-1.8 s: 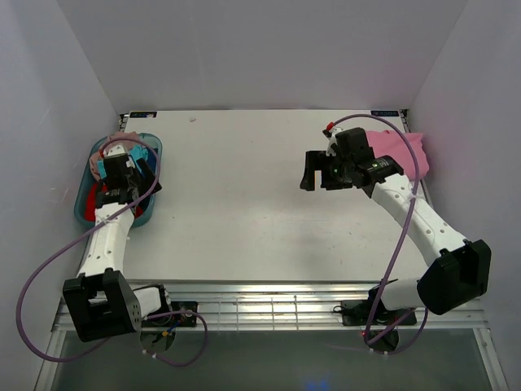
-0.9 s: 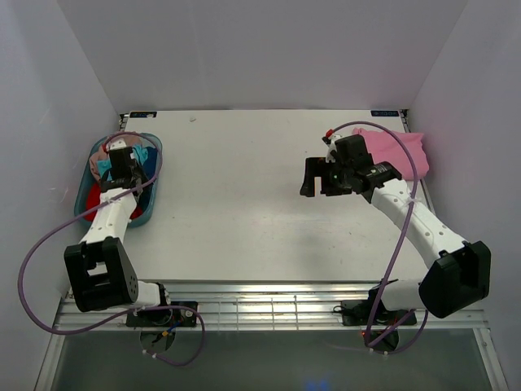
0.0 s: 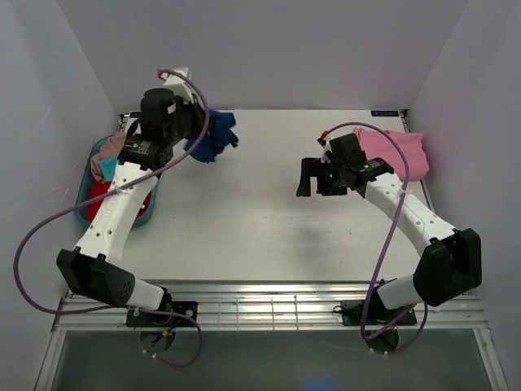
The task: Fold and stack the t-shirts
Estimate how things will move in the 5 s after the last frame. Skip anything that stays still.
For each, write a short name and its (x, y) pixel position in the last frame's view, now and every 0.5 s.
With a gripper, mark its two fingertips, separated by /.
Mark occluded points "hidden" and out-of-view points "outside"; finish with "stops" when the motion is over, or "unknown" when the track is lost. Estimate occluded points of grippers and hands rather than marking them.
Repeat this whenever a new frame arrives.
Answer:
navy blue t-shirt: (210, 136) (238, 174) (266, 199) (282, 215) (282, 215) (281, 213) (272, 181) (266, 175) (268, 219) (270, 224) (270, 223)
robot's left gripper: (212, 119)/(212, 119) (245, 159)/(245, 159) (244, 169)/(257, 168) (225, 182)/(245, 179) (223, 205)/(246, 202) (219, 208)/(242, 204) (217, 209)/(241, 206) (211, 206)/(234, 203) (211, 203)/(234, 199) (214, 206)/(237, 201) (212, 211)/(235, 207)
robot's right gripper: (297, 194)/(321, 193) (300, 196)/(324, 195) (299, 197)/(324, 196) (293, 203)/(306, 201) (283, 232)/(296, 228) (280, 231)/(286, 229) (272, 180)/(274, 180) (273, 148)/(276, 147) (292, 232)/(311, 226) (266, 252)/(278, 245) (260, 260)/(272, 253)

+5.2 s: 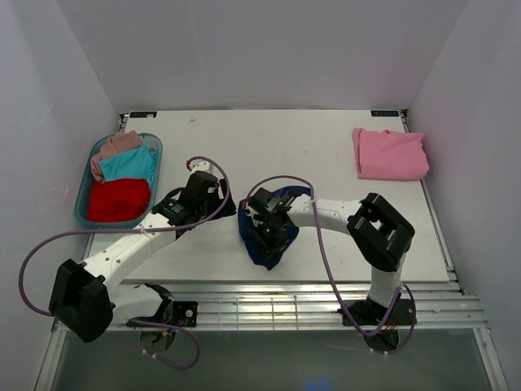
navy blue t-shirt: (270, 223) (262, 213) (263, 224) (264, 235) (264, 237) (264, 237) (261, 235) (256, 234) (255, 229) (265, 216) (272, 218)
robot's left gripper: (212, 211)/(234, 207) (195, 208)/(219, 200) (177, 201)/(200, 189) (180, 205)/(203, 194) (170, 211)/(194, 197) (141, 194)/(164, 177) (144, 188)/(167, 173) (141, 188)/(165, 174) (137, 188)/(161, 174) (144, 185)/(167, 170) (197, 182)/(218, 174)
robot's right gripper: (264, 261)/(268, 259) (222, 187)/(222, 187) (312, 210)/(312, 210) (288, 232)/(300, 225) (234, 267)/(241, 257) (216, 275)/(223, 262) (207, 270)/(214, 257) (207, 268)/(213, 256) (204, 257)/(204, 257) (221, 168)/(221, 168) (338, 163)/(338, 163)

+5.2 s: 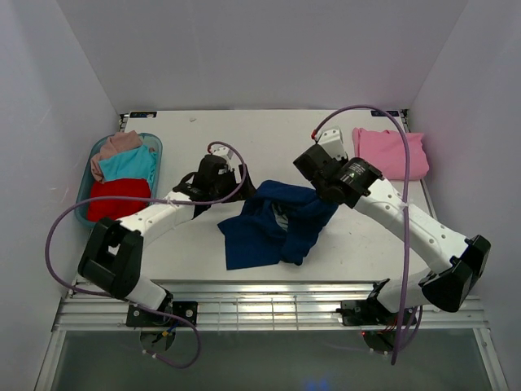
navy blue t-shirt: (275, 225) (275, 225) (275, 225) (275, 224) (276, 222) (278, 219) (278, 221) (278, 222) (278, 222) (278, 222) (268, 186)
robot's left gripper: (233, 194)/(255, 191) (234, 193)/(256, 192) (229, 207)/(248, 205) (236, 208)/(244, 208) (234, 149)/(234, 149) (213, 163)/(225, 164) (203, 211)/(218, 211) (204, 226)/(218, 226) (210, 222)/(223, 221) (214, 219)/(216, 219) (198, 163)/(198, 163)
robot's right gripper: (345, 181)/(345, 181) (347, 186)/(347, 186) (346, 186)/(346, 186) (345, 189)/(345, 189) (344, 186)/(344, 186) (347, 151)/(347, 151) (339, 166)/(339, 166) (339, 173)/(339, 173) (340, 174)/(340, 174) (340, 174)/(340, 174) (342, 151)/(343, 151)

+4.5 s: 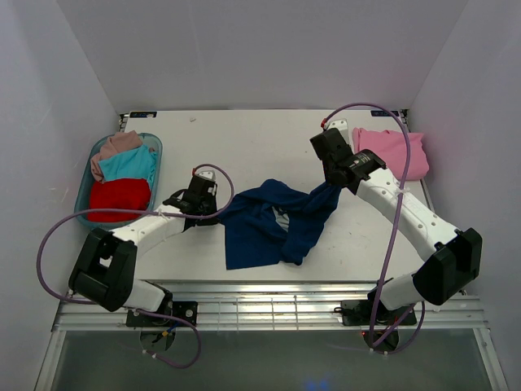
navy blue t-shirt: (278, 222) (268, 184) (260, 150) (269, 146) (287, 204) (261, 247) (267, 248) stops
robot's left gripper: (214, 219)/(216, 219) (198, 163)/(198, 163) (141, 105)/(141, 105) (137, 63)/(137, 63) (99, 91)/(99, 91) (187, 154)/(187, 154) (165, 168)/(179, 164) (181, 167)/(184, 166) (193, 191)/(201, 189) (199, 190)/(206, 188) (198, 187)/(205, 185)
robot's right gripper: (340, 174)/(340, 174) (342, 150)/(343, 150) (374, 85)/(374, 85) (400, 80)/(400, 80) (459, 97)/(459, 97) (329, 124)/(329, 124) (313, 134)/(336, 126) (326, 178)/(340, 175) (317, 172)/(333, 168) (314, 159)/(323, 156) (322, 163)/(322, 163)

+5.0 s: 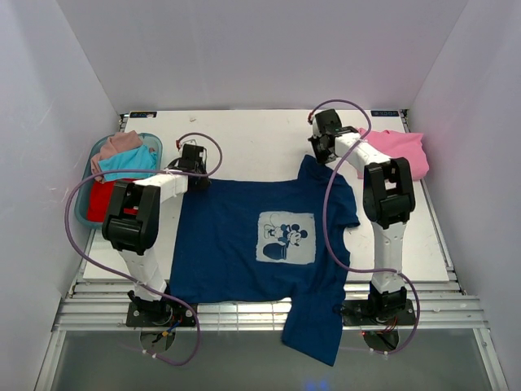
navy blue t-shirt: (265, 244) (263, 235) (261, 231) stops
robot's left gripper: (198, 186)/(204, 184) (191, 178)/(198, 176) (189, 173)/(196, 171) (188, 174)/(195, 172) (187, 175)/(194, 173) (187, 175)/(194, 173) (192, 168)/(202, 165) (186, 152)/(197, 149) (176, 161)/(187, 157) (175, 167)/(186, 164) (175, 167)/(185, 164)
robot's right gripper: (323, 163)/(323, 163) (326, 142)/(331, 140) (336, 137)/(349, 134) (338, 192)/(339, 192) (338, 201)/(338, 201) (346, 198)/(346, 198) (343, 171)/(347, 171) (320, 138)/(329, 137) (302, 137)/(313, 135) (298, 149)/(307, 146) (306, 147)/(309, 146)

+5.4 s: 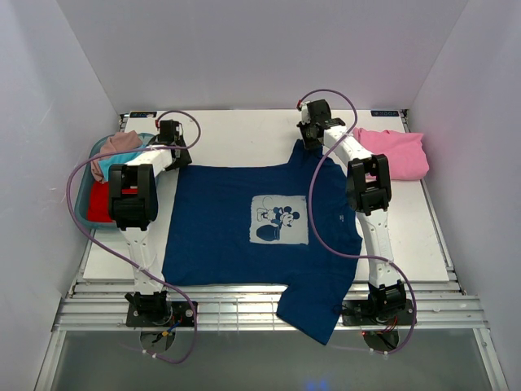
robot's left gripper: (175, 167)/(186, 163) (176, 166)/(183, 163) (176, 167)/(182, 164) (176, 167)/(182, 164) (176, 167)/(182, 164) (176, 167)/(182, 164) (176, 166)/(182, 164) (179, 165)/(182, 164) (181, 165)/(181, 165) (173, 156)/(173, 156) (175, 182)/(175, 182)
robot's right gripper: (307, 147)/(309, 146) (307, 147)/(309, 146) (309, 147)/(310, 147) (310, 137)/(313, 136) (309, 141)/(316, 139) (308, 150)/(315, 147) (312, 149)/(313, 149) (313, 145)/(314, 144) (317, 127)/(317, 127) (328, 142)/(329, 142) (339, 162)/(339, 162)

